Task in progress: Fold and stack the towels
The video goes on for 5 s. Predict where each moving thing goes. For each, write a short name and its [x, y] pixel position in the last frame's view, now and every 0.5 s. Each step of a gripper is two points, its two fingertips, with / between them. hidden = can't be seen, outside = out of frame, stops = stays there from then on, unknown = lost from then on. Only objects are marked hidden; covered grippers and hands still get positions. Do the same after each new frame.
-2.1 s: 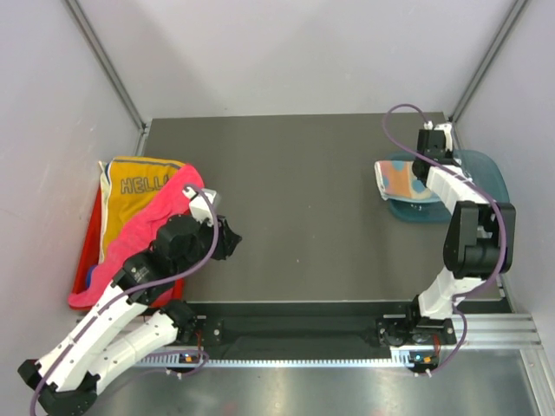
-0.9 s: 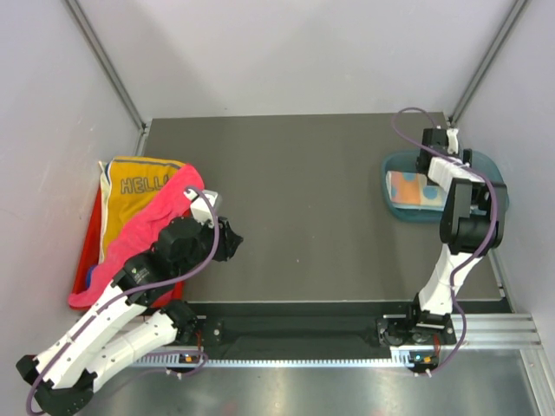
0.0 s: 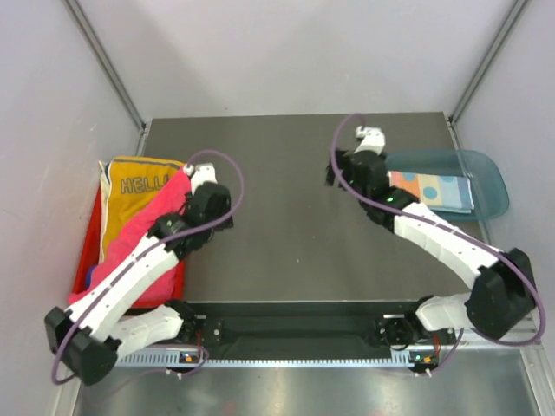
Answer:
pink towel: [144, 248] [144, 248] [144, 248] [144, 248] [145, 246] [150, 241] [170, 225] [221, 207] [241, 201] [259, 197] [261, 215]
robot's left gripper: [208, 216]/[225, 213] [186, 191]/[200, 184] [182, 193]/[195, 187] [184, 195]/[191, 191] [186, 193]/[186, 193] [174, 173]/[174, 173] [208, 150]/[208, 150] [276, 131]/[276, 131] [311, 137]/[311, 137] [318, 127]/[318, 127] [311, 135]/[311, 135]
robot's right gripper: [329, 168]/[358, 170] [297, 202]/[322, 197] [295, 198]/[319, 193] [297, 198]/[321, 194] [298, 198]/[322, 193] [298, 199]/[322, 194] [301, 197]/[325, 194] [319, 195]/[344, 196] [334, 191]/[358, 196] stops

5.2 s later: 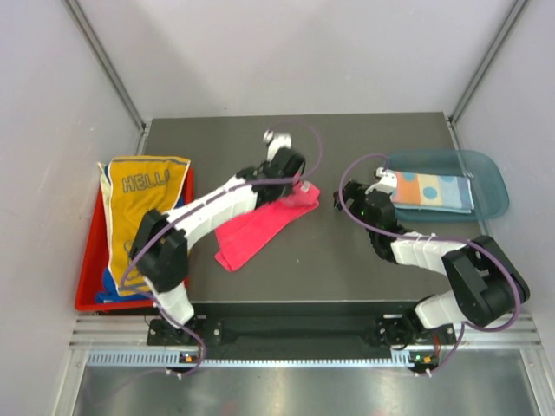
robot's left gripper: [282, 187]/[282, 187] [265, 237]/[269, 236] [256, 226]/[264, 224] [244, 213]/[254, 209] [248, 208]/[259, 204] [256, 196]/[267, 192] [262, 205]/[272, 201] [266, 204]/[266, 204] [264, 205]/[264, 205] [262, 204]/[262, 204] [256, 195]/[256, 195]
robot's right gripper: [336, 192]/[359, 199] [312, 196]/[331, 198] [296, 200]/[313, 196] [288, 206]/[303, 201] [287, 209]/[295, 206] [293, 207]/[295, 206] [296, 209]/[297, 208] [300, 208]/[300, 208] [290, 210]/[298, 206] [290, 211]/[293, 210] [305, 194]/[306, 194]

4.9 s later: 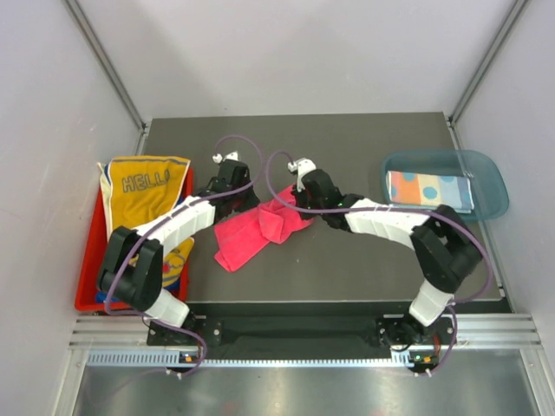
pink towel: [263, 226] [276, 202] [308, 167] [311, 157] [314, 175] [309, 185] [306, 183] [307, 179] [308, 192] [309, 204] [309, 207]
robot's left gripper: [258, 202]/[258, 202] [247, 152]/[247, 152] [214, 94]/[214, 94] [210, 93]/[210, 93] [204, 94]/[204, 94] [235, 81]/[235, 81] [254, 95]/[254, 95] [258, 95]/[258, 95] [264, 131]/[264, 131] [269, 157]/[269, 157] [262, 175]/[262, 175]
robot's right gripper: [298, 206]/[298, 206] [331, 156]/[331, 156] [381, 95]/[382, 95] [393, 91]/[394, 91] [401, 98]/[402, 98] [366, 85]/[367, 85] [341, 93]/[341, 93] [343, 94]/[344, 94] [347, 127]/[347, 127] [354, 153]/[354, 153] [354, 175]/[355, 175]

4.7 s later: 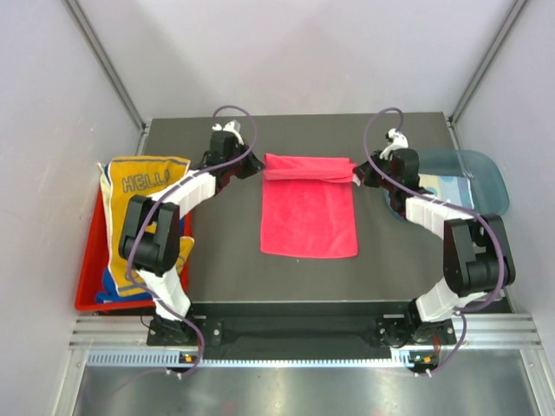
robot's left gripper: [264, 166]/[264, 166] [260, 178]/[260, 178] [266, 196]/[266, 196] [266, 219]/[266, 219] [266, 220]/[266, 220] [266, 220]/[266, 220] [266, 221]/[266, 221] [263, 222]/[263, 222] [262, 218]/[262, 218] [267, 178]/[267, 178] [263, 179]/[263, 179]
robot's right gripper: [355, 169]/[356, 169] [354, 180]/[354, 180] [353, 195]/[357, 196] [345, 204]/[351, 205] [336, 196]/[346, 196] [334, 200]/[343, 200] [337, 203]/[340, 203] [341, 201]/[342, 201] [345, 202]/[345, 202] [344, 170]/[344, 170] [347, 176]/[347, 176]

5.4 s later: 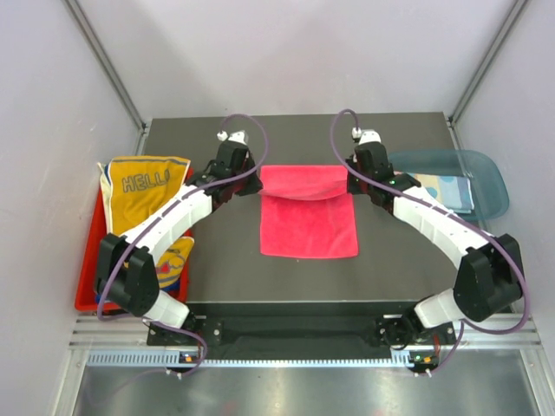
robot's left gripper: [260, 185]/[260, 185] [260, 197]/[260, 197] [262, 187]/[262, 187] [259, 196]/[259, 196] [266, 225]/[266, 225] [264, 215]/[264, 215] [263, 220]/[263, 220] [266, 242]/[266, 242] [265, 237]/[265, 237] [263, 231]/[263, 231] [261, 250]/[266, 250]
robot's right gripper: [351, 181]/[351, 181] [353, 191]/[353, 191] [353, 185]/[354, 185] [356, 192]/[356, 192] [355, 218]/[355, 218] [355, 211]/[355, 211] [356, 216]/[356, 216] [355, 232]/[355, 232] [356, 234]/[357, 234] [357, 227]/[358, 227] [356, 241]/[363, 241]

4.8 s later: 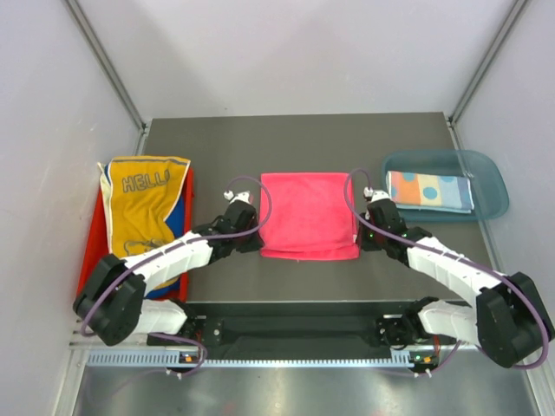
robot's left gripper: [262, 244]/[262, 244] [262, 247]/[267, 247] [265, 240]/[269, 240] [261, 244]/[263, 244] [261, 245]/[261, 245] [261, 244]/[261, 244] [255, 243]/[262, 242] [252, 186]/[262, 184] [257, 185]/[268, 184] stops
robot's right gripper: [358, 240]/[361, 240] [353, 237]/[362, 237] [348, 244]/[357, 244] [347, 245]/[353, 246] [352, 245]/[353, 245] [356, 248]/[358, 249] [355, 244]/[368, 245] [339, 187]/[351, 187] [346, 180]/[358, 180] [347, 183]/[355, 183] [349, 183]/[352, 183]

